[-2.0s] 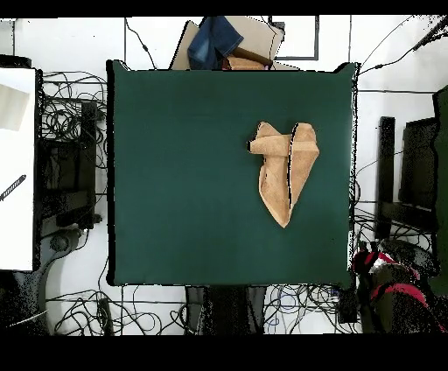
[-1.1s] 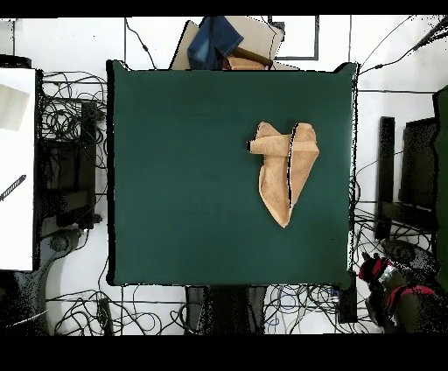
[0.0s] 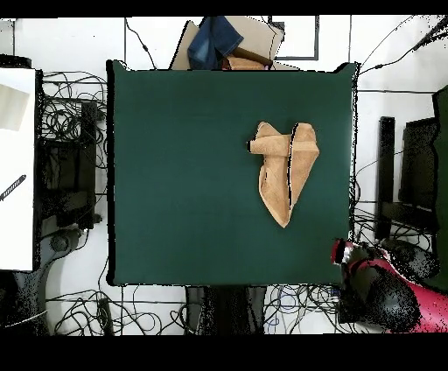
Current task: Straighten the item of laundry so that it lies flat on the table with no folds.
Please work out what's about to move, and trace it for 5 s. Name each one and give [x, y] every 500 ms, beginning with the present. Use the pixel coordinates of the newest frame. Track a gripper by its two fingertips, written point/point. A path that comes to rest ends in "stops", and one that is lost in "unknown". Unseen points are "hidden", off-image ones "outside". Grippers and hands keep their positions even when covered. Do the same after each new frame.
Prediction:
red robot gripper with black fingers: [341, 246]/[359, 250] [333, 243]/[352, 247] [321, 241]/[341, 244] [308, 234]/[328, 236] [305, 224]/[326, 226] [311, 217]/[334, 220] [322, 199]/[346, 203] [319, 206]/[342, 211] [313, 212]/[335, 216] [308, 206]/[331, 210] [306, 201]/[329, 205]

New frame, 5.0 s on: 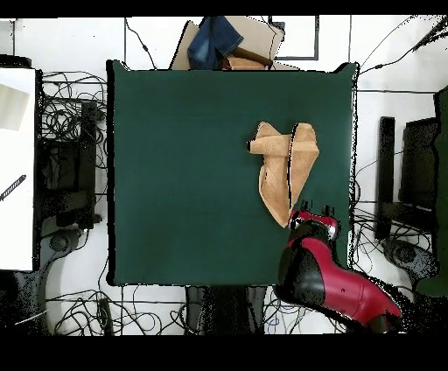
red robot gripper with black fingers: [306, 201]/[329, 205] [299, 200]/[321, 204] [286, 195]/[309, 199] [279, 193]/[300, 197] [276, 191]/[296, 195] [281, 195]/[301, 199] [282, 198]/[302, 202] [279, 200]/[298, 204] [279, 201]/[298, 205] [281, 213]/[298, 217] [279, 215]/[297, 219]

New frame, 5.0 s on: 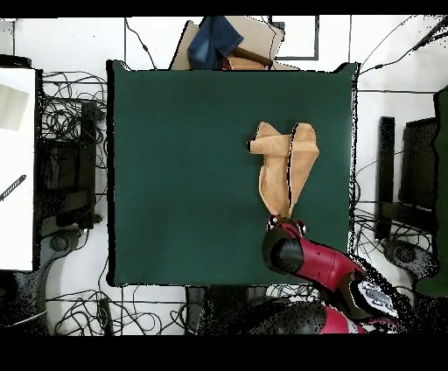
tan towel: [285, 165] [285, 165] [285, 165] [286, 165] [286, 162] [286, 159] [284, 152] [283, 149] stops
red robot gripper with black fingers: [279, 215]/[297, 219] [279, 215]/[296, 219] [278, 218]/[292, 221] [284, 219]/[289, 221] [285, 212]/[289, 213] [286, 209]/[290, 210] [277, 203]/[282, 204] [274, 202]/[278, 202] [273, 202]/[277, 203] [274, 201]/[279, 202] [277, 198]/[281, 199]

